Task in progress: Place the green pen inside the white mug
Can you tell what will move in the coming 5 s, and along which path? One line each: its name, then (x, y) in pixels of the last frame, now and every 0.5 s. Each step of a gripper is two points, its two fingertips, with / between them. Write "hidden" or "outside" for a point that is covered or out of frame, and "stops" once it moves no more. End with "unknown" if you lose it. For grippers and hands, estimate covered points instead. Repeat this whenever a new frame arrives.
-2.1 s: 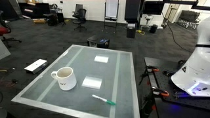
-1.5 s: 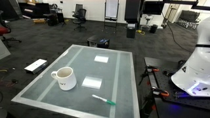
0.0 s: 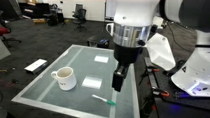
green-capped pen: (104, 100) (104, 100) (104, 100) (104, 100) (104, 100) (104, 100) (104, 100) (104, 100) (104, 100) (106, 97) (110, 83)
gripper: (123, 73)/(117, 89) (117, 83)/(110, 98) (114, 85)/(108, 100) (114, 85)/(108, 100) (112, 87)/(105, 101) (108, 90)/(102, 103) (107, 91)/(101, 105) (106, 96)/(102, 104) (103, 99)/(102, 101) (105, 96)/(104, 98) (109, 83)/(108, 84)

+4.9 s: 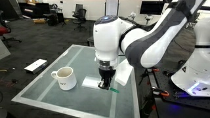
green-capped pen: (108, 88) (114, 69) (114, 53) (113, 48) (111, 49) (102, 48) (93, 47) (86, 46) (81, 46) (76, 46) (73, 51)
gripper: (107, 87)/(106, 89) (113, 69)/(112, 71) (113, 54)/(112, 55) (112, 48)/(111, 50) (112, 49)/(111, 50) (101, 48)/(100, 49) (93, 48)/(92, 49) (87, 48)/(87, 48) (85, 51)/(86, 51) (78, 48)/(79, 49) (75, 53)/(76, 54)

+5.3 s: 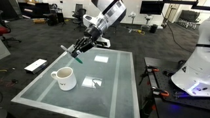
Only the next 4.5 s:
green-capped pen: (72, 54) (68, 57) (64, 59) (60, 61) (59, 64) (61, 72) (63, 79) (64, 80) stops
gripper: (72, 56)/(74, 57) (64, 54)/(65, 55) (62, 58)/(63, 59) (61, 63)/(62, 64) (60, 66)/(61, 67) (59, 67)/(60, 69) (57, 62)/(61, 69) (53, 55)/(59, 63) (51, 44)/(58, 53) (58, 35)/(68, 46)

